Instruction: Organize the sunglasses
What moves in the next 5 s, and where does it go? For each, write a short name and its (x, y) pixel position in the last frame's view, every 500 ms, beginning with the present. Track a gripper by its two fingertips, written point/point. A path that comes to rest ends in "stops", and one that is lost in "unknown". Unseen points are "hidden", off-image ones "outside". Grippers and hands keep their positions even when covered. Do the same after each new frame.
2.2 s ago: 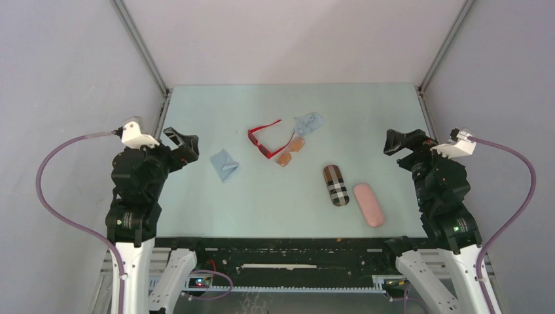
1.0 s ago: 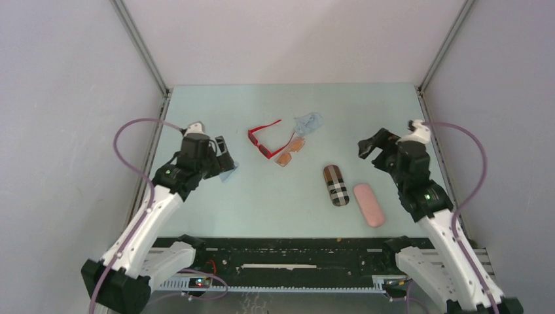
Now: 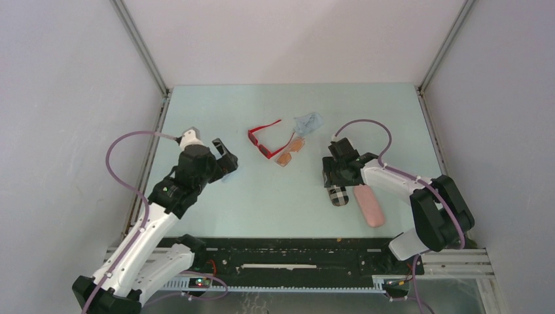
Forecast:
plaid glasses case: (336, 185) (335, 185) (327, 180) (306, 168) (294, 159) (288, 154) stops
robot's left gripper: (213, 168)/(235, 157) (223, 173)/(245, 164) (226, 160)/(250, 155) (248, 157)/(269, 152) (266, 157)/(279, 150) (274, 148)/(282, 141) stops
robot's right gripper: (327, 185)/(344, 184) (325, 185)/(342, 183) (325, 187)/(340, 186) (299, 168)/(310, 171) (287, 157)/(290, 162) (283, 152)/(283, 159) (280, 153)/(278, 160) stops

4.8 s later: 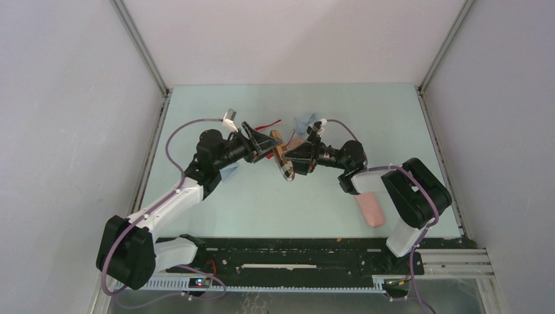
plaid glasses case: (283, 155) (288, 151) (291, 148) (290, 147) (291, 148) (293, 151) (291, 160) (278, 160) (279, 165) (275, 170) hidden
robot's left gripper: (275, 147)/(280, 140) (276, 145)/(280, 140) (275, 148)/(278, 145) (276, 146)/(279, 145) (276, 147)/(279, 145) (276, 148)/(279, 146) (278, 155)/(278, 155) (273, 154)/(273, 154) (268, 160)/(268, 160) (265, 167)/(265, 167) (264, 170)/(264, 170)
robot's right gripper: (282, 156)/(280, 164) (287, 151)/(283, 161) (296, 141)/(290, 154) (297, 139)/(291, 152) (297, 139)/(291, 152) (297, 141)/(290, 157) (301, 148)/(299, 163) (296, 159)/(312, 162) (293, 167)/(315, 164) (270, 171)/(291, 161) (274, 174)/(287, 167)

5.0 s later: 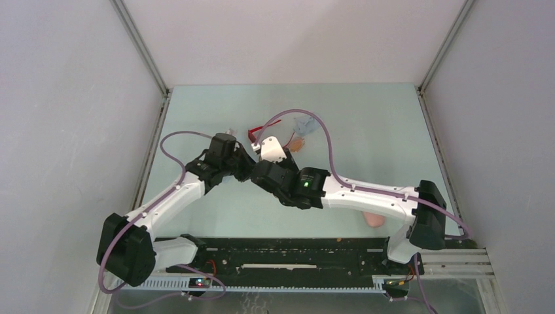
plaid glasses case: hidden (272, 176) (270, 174) (300, 166) (340, 146) (349, 148) (360, 151) stops
robot's left gripper: (264, 170)/(264, 170) (264, 172)/(266, 170) (260, 172)/(274, 160) (261, 168)/(275, 155) (250, 159)/(262, 145) (248, 163)/(261, 150) (244, 162)/(257, 149) (223, 173)/(238, 160) (218, 176)/(227, 167) (223, 171)/(229, 165) (227, 164)/(227, 164)
robot's right gripper: (274, 174)/(287, 166) (286, 170)/(286, 170) (289, 168)/(289, 168) (319, 167)/(319, 167) (356, 146)/(356, 146) (362, 148)/(362, 148) (366, 149)/(373, 148) (360, 124)/(381, 124) (330, 151)/(349, 149) (331, 164)/(350, 162) (331, 166)/(349, 164)

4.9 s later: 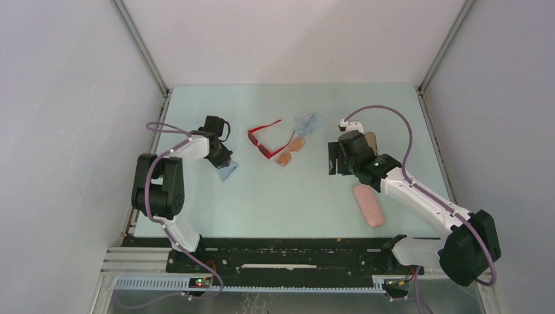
light blue cleaning cloth: (225, 166) (227, 168) (249, 177) (263, 182) (262, 181) (263, 181) (267, 176) (274, 184) (275, 191) stops
robot's left gripper: (227, 165)/(227, 165) (236, 163)/(236, 163) (272, 173)/(290, 175) (239, 180)/(250, 177) (245, 194)/(255, 189) (251, 193)/(256, 190) (255, 185)/(255, 185) (250, 194)/(264, 188) (244, 195)/(258, 188) (248, 197)/(259, 192) (261, 195)/(262, 195)
robot's right gripper: (331, 165)/(349, 163) (330, 165)/(348, 164) (339, 168)/(357, 169) (299, 189)/(313, 183) (277, 190)/(288, 187) (275, 191)/(283, 189) (280, 183)/(280, 183) (285, 186)/(295, 186) (294, 187)/(302, 186) (279, 184)/(283, 184) (275, 186)/(280, 185)

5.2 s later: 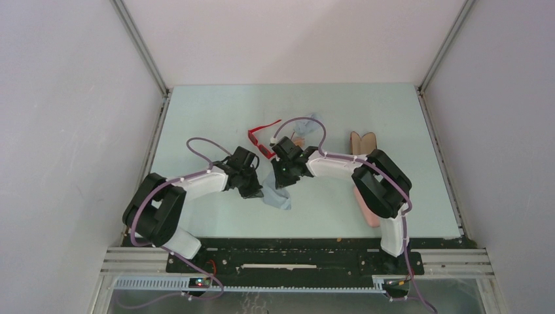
robot's left gripper: (262, 195)/(262, 195) (263, 194)/(263, 194) (264, 194)/(264, 194) (260, 195)/(260, 195) (254, 194)/(254, 194) (242, 199)/(247, 195) (236, 200)/(241, 197) (239, 202)/(244, 199) (249, 209)/(258, 206) (259, 214)/(264, 212) (265, 211)/(265, 211)
robot's right gripper: (277, 187)/(279, 187) (286, 186)/(286, 186) (294, 186)/(305, 186) (292, 193)/(299, 193) (285, 207)/(289, 206) (275, 216)/(280, 214) (280, 211)/(280, 211) (293, 212)/(293, 212) (310, 211)/(316, 210) (301, 210)/(306, 211) (303, 210)/(308, 212)

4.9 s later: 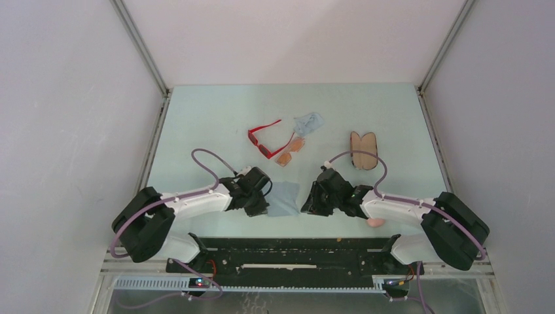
robot's right gripper: (302, 209)/(308, 211) (299, 212)/(304, 215) (297, 216)/(299, 217) (296, 216)/(296, 216) (295, 214)/(298, 216) (293, 219)/(295, 221) (291, 220)/(291, 220) (291, 217)/(294, 219) (289, 218)/(292, 219) stops

